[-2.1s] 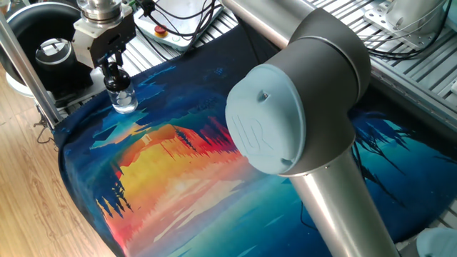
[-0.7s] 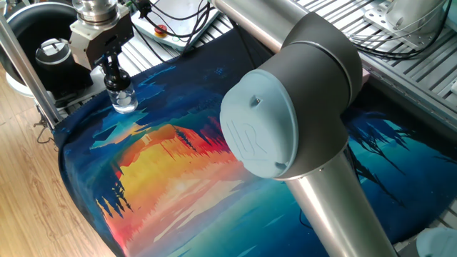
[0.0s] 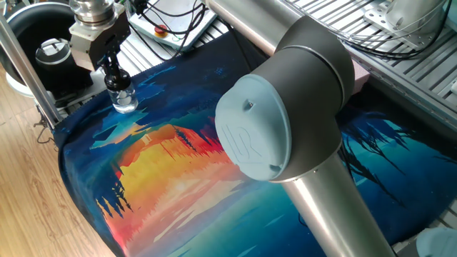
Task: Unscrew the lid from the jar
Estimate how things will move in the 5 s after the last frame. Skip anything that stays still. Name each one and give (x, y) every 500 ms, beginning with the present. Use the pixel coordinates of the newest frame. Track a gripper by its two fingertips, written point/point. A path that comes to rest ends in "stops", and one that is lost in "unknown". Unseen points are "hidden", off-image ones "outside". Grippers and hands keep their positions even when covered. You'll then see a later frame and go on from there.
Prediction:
gripper: (111, 73)/(117, 68) (113, 72)/(117, 66) (112, 72)/(114, 66) (112, 73)/(112, 67) (114, 77)/(110, 65) (116, 76)/(110, 66) (116, 72)/(110, 62) (116, 71)/(112, 60) (119, 75)/(117, 64) (121, 75)/(121, 64) (117, 76)/(119, 65)

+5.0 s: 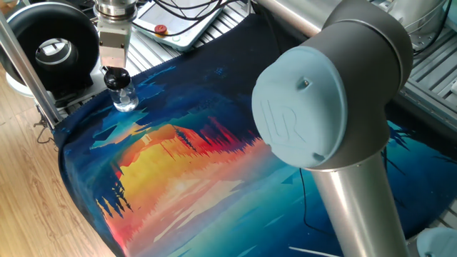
gripper: (116, 76)/(119, 65) (116, 73)/(119, 62) (114, 70)/(118, 59) (109, 70)/(116, 60) (107, 70)/(115, 60) (107, 71)/(116, 61) (110, 70)/(115, 65) (110, 70)/(114, 65) (111, 70)/(115, 65) stops

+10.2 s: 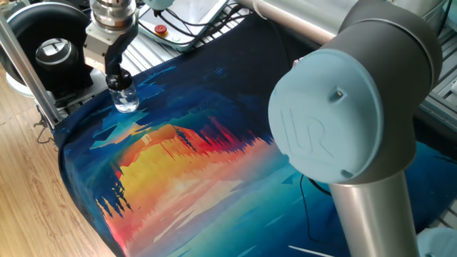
gripper: (109, 73)/(118, 62) (111, 72)/(116, 66) (112, 74)/(118, 69) (113, 74)/(118, 69) (114, 76)/(117, 70) (116, 74)/(118, 68) (119, 74)/(120, 68) (120, 73)/(120, 67) (119, 72)/(117, 66) (119, 69)/(117, 64) (119, 64)/(118, 58)

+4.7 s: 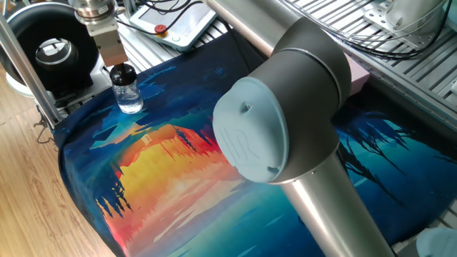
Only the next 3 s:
black jar lid: (123, 74) (120, 71) (118, 67) (117, 63) stops
gripper: (119, 68)/(117, 63) (118, 63)/(117, 58) (115, 62)/(116, 56) (114, 55)/(117, 49) stops

